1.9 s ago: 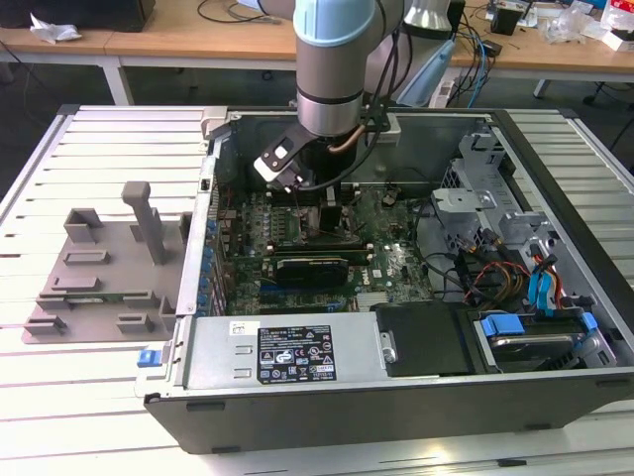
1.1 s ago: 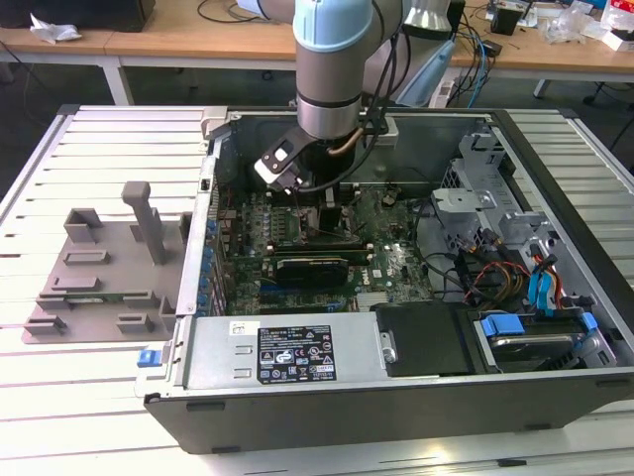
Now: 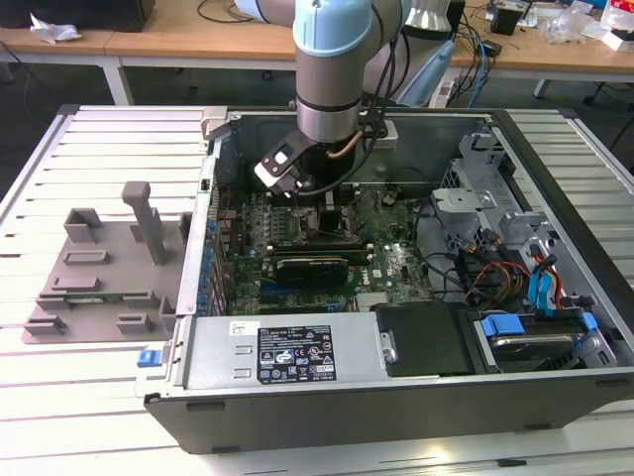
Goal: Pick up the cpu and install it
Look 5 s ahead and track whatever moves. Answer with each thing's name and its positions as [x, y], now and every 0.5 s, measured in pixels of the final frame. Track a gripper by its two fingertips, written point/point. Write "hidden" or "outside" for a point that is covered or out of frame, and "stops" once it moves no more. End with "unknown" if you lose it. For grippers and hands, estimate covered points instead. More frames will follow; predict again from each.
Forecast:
gripper: [325, 235]/[323, 214] [326, 236]/[324, 215] [326, 236]/[324, 215] [326, 237]/[324, 216] [326, 237]/[324, 216] [327, 238]/[323, 214] [327, 233]/[324, 209] [326, 227]/[325, 216] stops

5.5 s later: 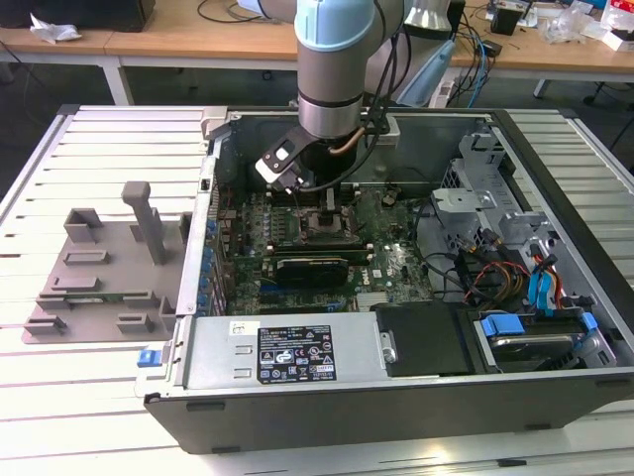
gripper: [325, 223]/[325, 223] [325, 224]/[325, 223] [325, 222]/[325, 222] [326, 212]/[326, 212] [328, 195]/[328, 194] [328, 194]/[328, 194] [328, 194]/[328, 194] [328, 194]/[328, 193] [329, 188]/[329, 188] [330, 184]/[329, 184] [353, 184]/[353, 184]

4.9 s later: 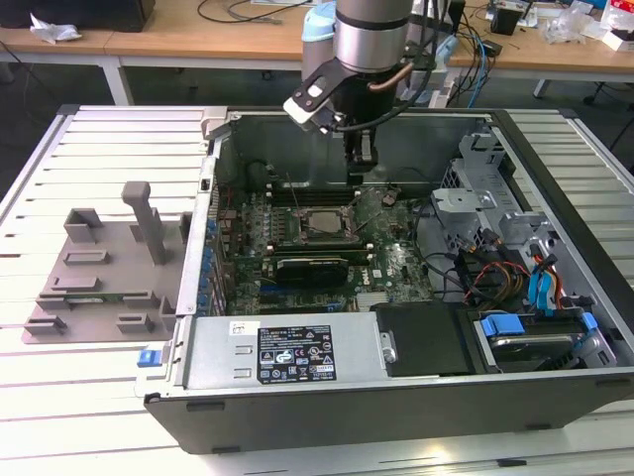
metal CPU socket retention frame: [364, 209] [364, 209] [364, 209] [364, 209] [363, 209] [360, 208] [357, 207] [354, 206] [352, 206] stops
gripper: [347, 184]/[347, 184] [366, 185]/[366, 184] [385, 186]/[385, 185] [392, 191]/[392, 191] [390, 205]/[390, 205] [388, 205]/[388, 205] [380, 203]/[380, 203] [374, 202]/[374, 201] [366, 200]/[366, 200] [364, 200]/[364, 200] [361, 200]/[361, 200]

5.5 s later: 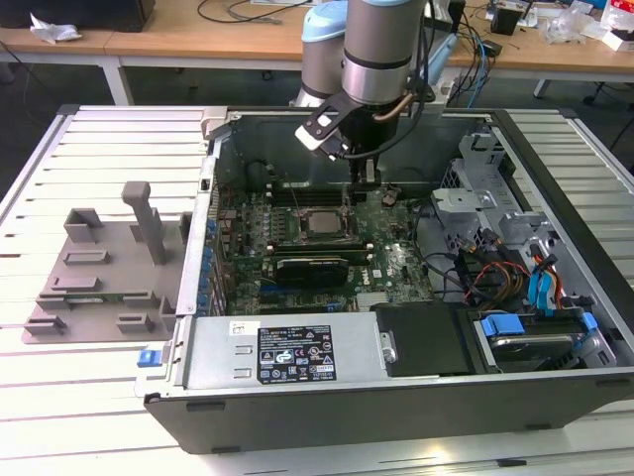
metal CPU socket retention frame: [346, 205] [337, 212] [328, 219] stops
gripper: [357, 201]/[357, 200] [354, 201]/[354, 201] [350, 202]/[350, 202] [344, 205]/[344, 204] [336, 208]/[336, 208] [328, 211]/[328, 211] [325, 215]/[325, 215] stops

